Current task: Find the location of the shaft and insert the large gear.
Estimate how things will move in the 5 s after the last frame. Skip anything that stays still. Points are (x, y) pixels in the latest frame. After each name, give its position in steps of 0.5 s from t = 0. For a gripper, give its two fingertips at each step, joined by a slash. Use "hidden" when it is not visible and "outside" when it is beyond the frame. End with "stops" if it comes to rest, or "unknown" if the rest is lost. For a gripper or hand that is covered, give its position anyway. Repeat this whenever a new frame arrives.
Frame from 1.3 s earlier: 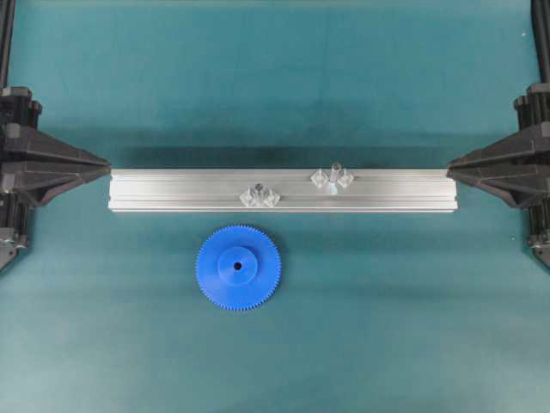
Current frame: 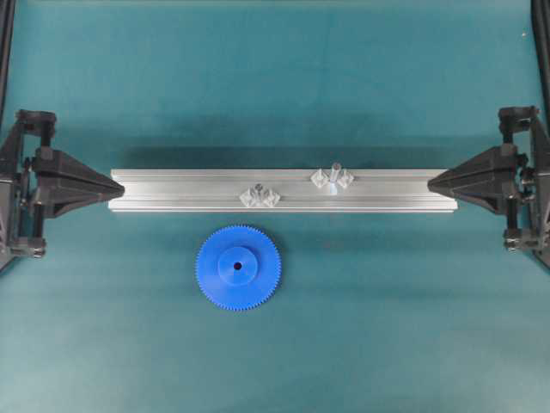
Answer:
left gripper: (125, 188)/(125, 193) (149, 203)/(149, 208) (173, 219)/(172, 223) (197, 234)/(196, 238) (212, 241)/(211, 246) (223, 245)/(221, 254) (235, 245)/(232, 266) (239, 242)/(235, 278) (240, 242)/(235, 283) stops

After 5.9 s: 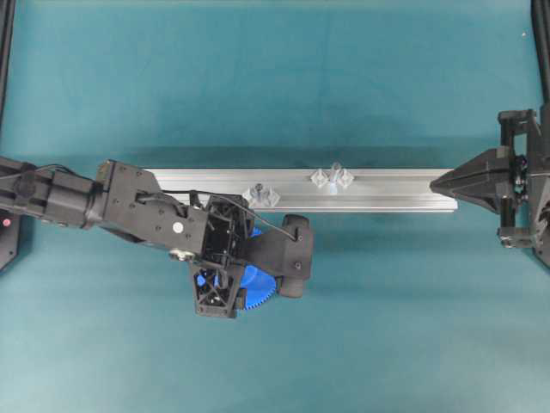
large blue gear: (238, 268) (238, 268) (238, 268) (238, 268) (235, 267) (239, 266) (254, 256) (271, 240) (287, 216) (307, 192) (329, 172)
left gripper: (241, 249)/(235, 285) (241, 250)/(235, 284) (241, 252)/(235, 283) (241, 253)/(235, 282) (237, 252)/(232, 282) (241, 252)/(236, 281) (257, 241)/(251, 271) (273, 224)/(268, 255) (290, 201)/(285, 232) (310, 177)/(304, 208) (333, 156)/(326, 187)

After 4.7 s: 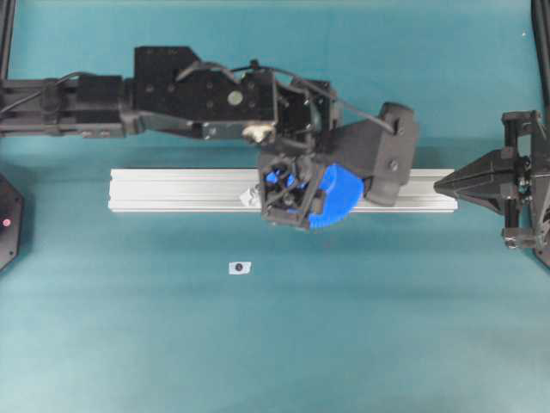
large blue gear: (316, 182) (341, 163) (352, 159) (343, 161) (339, 162) stops
left gripper: (320, 166)/(313, 197) (344, 148)/(337, 179) (356, 144)/(349, 175) (345, 145)/(339, 176) (342, 147)/(336, 178) stops

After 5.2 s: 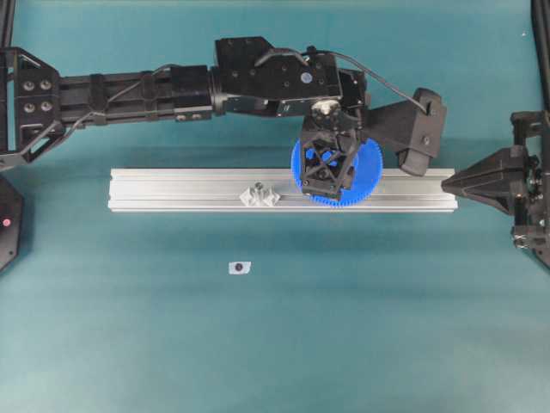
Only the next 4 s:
large blue gear: (337, 162) (333, 174) stops
left gripper: (340, 146)/(333, 176) (337, 156)/(331, 186) (337, 156)/(331, 187) (338, 151)/(332, 188) (339, 150)/(333, 194) (339, 150)/(333, 195) (340, 146)/(334, 193) (341, 143)/(335, 190) (342, 139)/(336, 188)

